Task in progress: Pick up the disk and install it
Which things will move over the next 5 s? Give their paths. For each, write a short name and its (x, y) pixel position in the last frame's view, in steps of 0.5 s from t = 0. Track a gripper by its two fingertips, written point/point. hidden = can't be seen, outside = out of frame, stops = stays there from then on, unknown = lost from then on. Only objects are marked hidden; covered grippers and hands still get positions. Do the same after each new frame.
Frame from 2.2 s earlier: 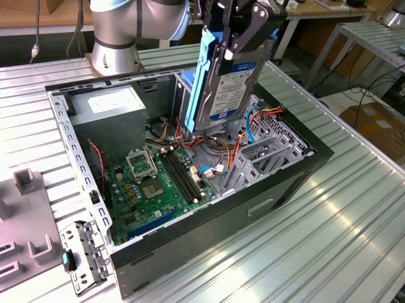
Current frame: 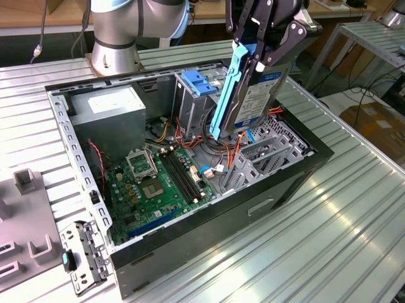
hard disk in blue caddy: (249, 90) (250, 91) (255, 93) (261, 94) (265, 94) (267, 95) (268, 96) (269, 98) (270, 99) (272, 102) (274, 104)
gripper: (238, 71)/(251, 82) (239, 71)/(251, 82) (245, 75)/(258, 86) (253, 74)/(266, 86) (257, 74)/(270, 85) (258, 74)/(271, 85) (258, 74)/(271, 85) (258, 74)/(271, 85) (260, 78)/(272, 89) (264, 83)/(277, 94) (267, 86)/(280, 97)

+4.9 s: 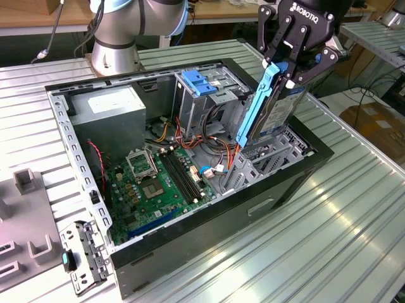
hard disk in blue caddy: (274, 104) (275, 106) (276, 108) (277, 112) (277, 114) (278, 116) stops
gripper: (267, 85)/(279, 96) (269, 87)/(281, 98) (270, 88)/(282, 99) (271, 93)/(283, 103) (272, 96)/(284, 107) (273, 97)/(284, 108) stops

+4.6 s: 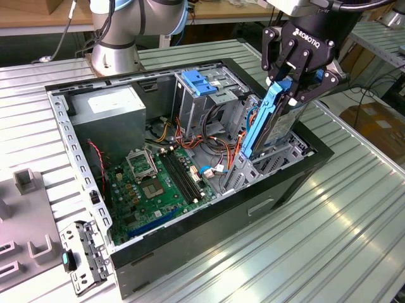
hard disk in blue caddy: (276, 118) (276, 117) (277, 117) (277, 118) (276, 119) (274, 121) (273, 124) stops

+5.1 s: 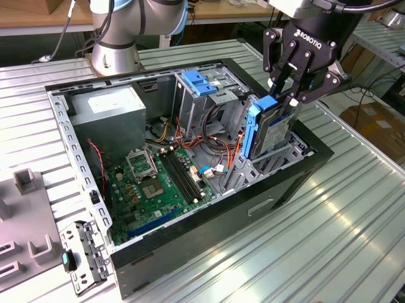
hard disk in blue caddy: (271, 126) (272, 123) (273, 121) (273, 121) (273, 121) (274, 119) (275, 118) (275, 118) (276, 116) stops
gripper: (272, 102)/(283, 112) (275, 96)/(287, 106) (277, 95)/(288, 105) (277, 95)/(288, 105) (277, 95)/(288, 105) (278, 93)/(290, 102) (279, 91)/(290, 101) (279, 91)/(291, 101) (281, 88)/(292, 98) (283, 87)/(294, 96) (284, 86)/(296, 95)

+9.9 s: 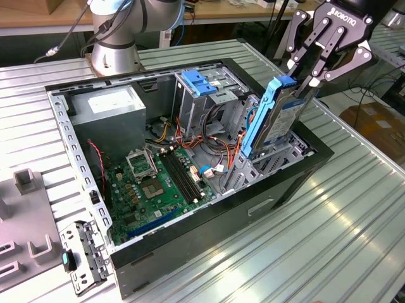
hard disk in blue caddy: (277, 114) (277, 114) (269, 132) (255, 163) stops
gripper: (285, 85)/(296, 95) (285, 85)/(296, 95) (285, 85)/(296, 95) (284, 84)/(298, 97) (281, 90)/(295, 103) (283, 101)/(288, 106) (285, 106)/(285, 107) (282, 111)/(283, 111) (280, 114)/(280, 114) (280, 116)/(280, 116) (280, 118)/(280, 118)

